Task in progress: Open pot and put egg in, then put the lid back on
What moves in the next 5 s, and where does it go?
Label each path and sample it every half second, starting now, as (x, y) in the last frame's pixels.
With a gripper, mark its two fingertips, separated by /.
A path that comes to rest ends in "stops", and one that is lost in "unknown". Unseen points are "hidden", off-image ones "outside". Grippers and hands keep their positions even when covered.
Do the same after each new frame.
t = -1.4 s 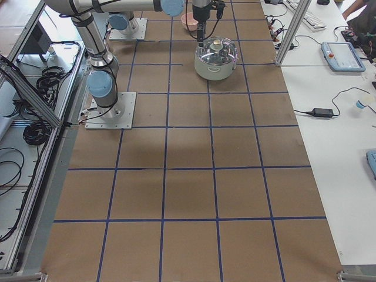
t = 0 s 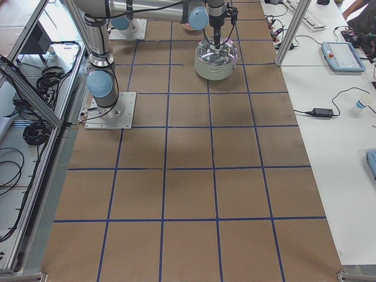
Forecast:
glass pot lid: (216, 51) (216, 51) (216, 51) (216, 51) (216, 51) (216, 51) (216, 49) (215, 48) (215, 49) (210, 56) (209, 57)
robot's left gripper: outside/(188, 2) (185, 3)/(183, 10) (186, 12)/(182, 19) (188, 16)/(186, 23) (189, 17)/(186, 24) (189, 17)/(186, 24) (190, 20)/(188, 27) (191, 21)/(189, 28) stops
robot's right gripper: (218, 37)/(217, 49) (221, 40)/(220, 52) (222, 40)/(221, 51) (221, 39)/(220, 50) (220, 39)/(219, 50) (219, 43)/(219, 50) (218, 43)/(218, 49) (218, 40)/(218, 46) (219, 40)/(218, 46) (215, 48)/(213, 55) (212, 50)/(211, 57)

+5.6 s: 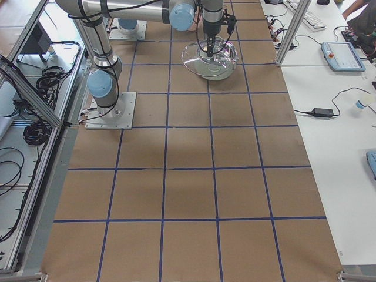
glass pot lid: (207, 58) (207, 58) (207, 58) (207, 58) (205, 59) (205, 59) (205, 59) (206, 59) (210, 55) (215, 52) (218, 49)
robot's left gripper: (191, 26)/(190, 29) (192, 25)/(191, 28) (195, 16)/(194, 20) (201, 13)/(201, 17) (215, 34)/(216, 39) (215, 51)/(215, 55) (214, 48)/(214, 55) (207, 21)/(207, 30) outside/(192, 7) outside outside
robot's right gripper: (211, 51)/(210, 58) (211, 51)/(210, 58) (211, 51)/(210, 58) (210, 51)/(209, 58) (209, 52)/(208, 59) (209, 54)/(208, 61) (208, 54)/(208, 61) (209, 51)/(209, 57) (215, 43)/(214, 49) (221, 40)/(220, 45) (222, 42)/(222, 47)

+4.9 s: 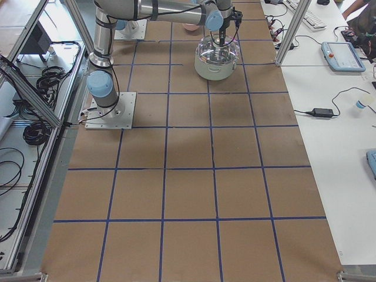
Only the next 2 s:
robot's right gripper: (222, 42)/(222, 47) (221, 41)/(220, 47) (221, 42)/(221, 48) (227, 39)/(228, 50) (231, 39)/(231, 52)

